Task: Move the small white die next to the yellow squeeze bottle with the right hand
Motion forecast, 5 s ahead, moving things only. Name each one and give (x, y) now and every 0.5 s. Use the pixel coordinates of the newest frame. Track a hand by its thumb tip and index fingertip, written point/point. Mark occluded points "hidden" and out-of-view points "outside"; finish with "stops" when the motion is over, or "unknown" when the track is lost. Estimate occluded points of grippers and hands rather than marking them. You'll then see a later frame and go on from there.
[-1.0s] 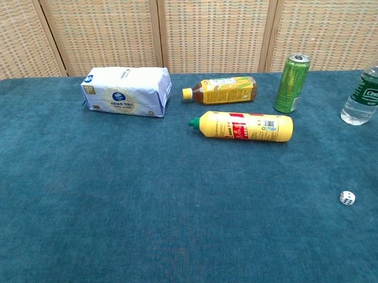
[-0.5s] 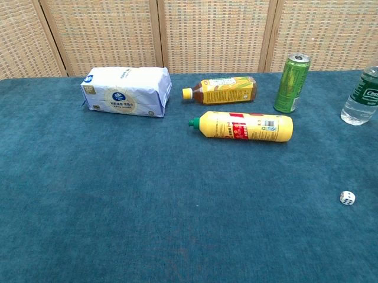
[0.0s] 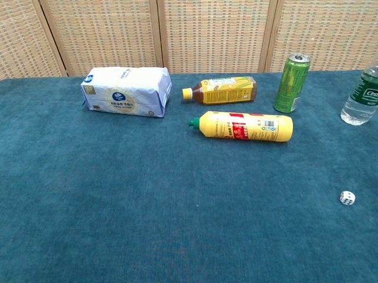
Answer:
black and silver robot hand: outside outside (374, 186)/(360, 153) (359, 211)/(339, 179) (355, 207)/(339, 182) (352, 208)/(336, 186) (349, 209)/(336, 189) (346, 211)/(334, 192) (346, 208)/(341, 194) (344, 206)/(339, 193) (343, 202)/(340, 189)

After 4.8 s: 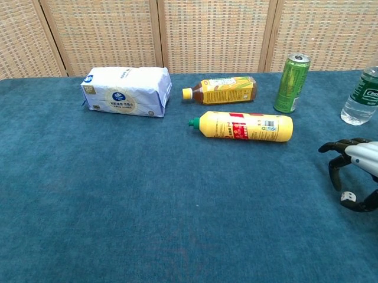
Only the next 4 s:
small white die: (348, 198) (348, 198) (349, 198) (349, 198) (347, 185) (338, 151) (336, 101) (312, 152) (274, 161)
black and silver robot hand: (342, 203)/(338, 189) (345, 202)/(343, 189) (348, 201)/(345, 190) (349, 202)/(346, 190) (346, 190)/(343, 177) (338, 156)/(335, 143) (335, 105)/(332, 92) (340, 105)/(328, 84) (346, 119)/(331, 92)

